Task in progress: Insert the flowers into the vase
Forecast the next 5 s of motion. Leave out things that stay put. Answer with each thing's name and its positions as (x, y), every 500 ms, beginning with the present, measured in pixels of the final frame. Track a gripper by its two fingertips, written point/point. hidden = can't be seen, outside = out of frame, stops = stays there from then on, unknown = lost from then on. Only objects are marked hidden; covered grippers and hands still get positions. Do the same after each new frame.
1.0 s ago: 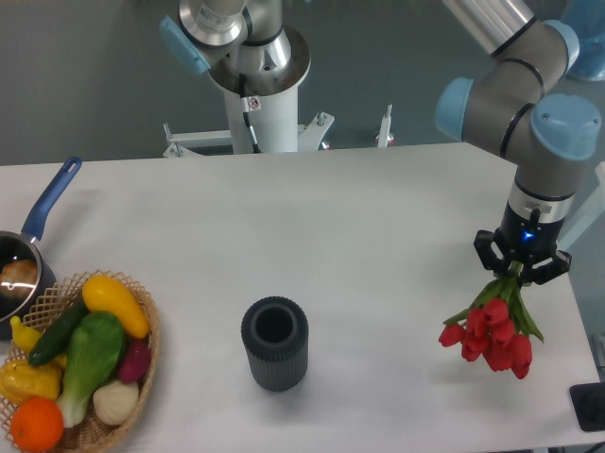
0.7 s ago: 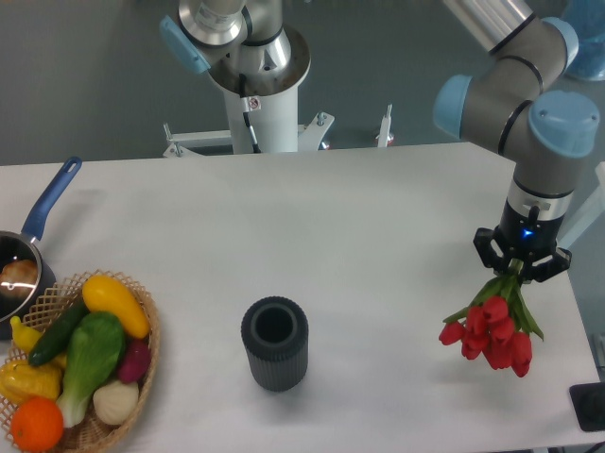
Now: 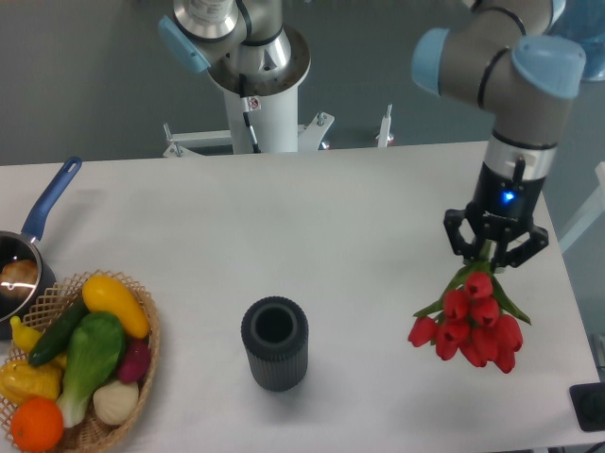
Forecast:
red tulip bouquet: (473, 313) (406, 295) (313, 271) (267, 279) (238, 288) (266, 298) (253, 312) (242, 326) (242, 323) (241, 331) (244, 341)
gripper: (482, 278)/(479, 277) (418, 282)/(416, 281) (320, 279)/(317, 276) (248, 290)/(246, 287) (244, 303)/(242, 300) (278, 312)/(276, 309) (262, 322)/(260, 319) (258, 330)/(256, 327) (259, 330)/(256, 326) (257, 337)/(253, 333) (257, 349)/(253, 344)

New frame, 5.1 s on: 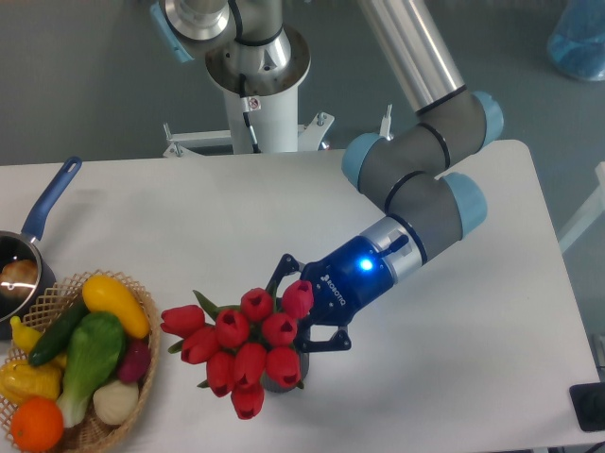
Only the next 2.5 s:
red tulip bouquet: (245, 342) (243, 339) (242, 335) (252, 328) (259, 322) (267, 316)
gripper: (257, 350)/(253, 344) (259, 355)/(252, 345) (257, 350)/(246, 334) (274, 358)/(246, 317) (289, 356)/(252, 305) (311, 353)/(271, 302)

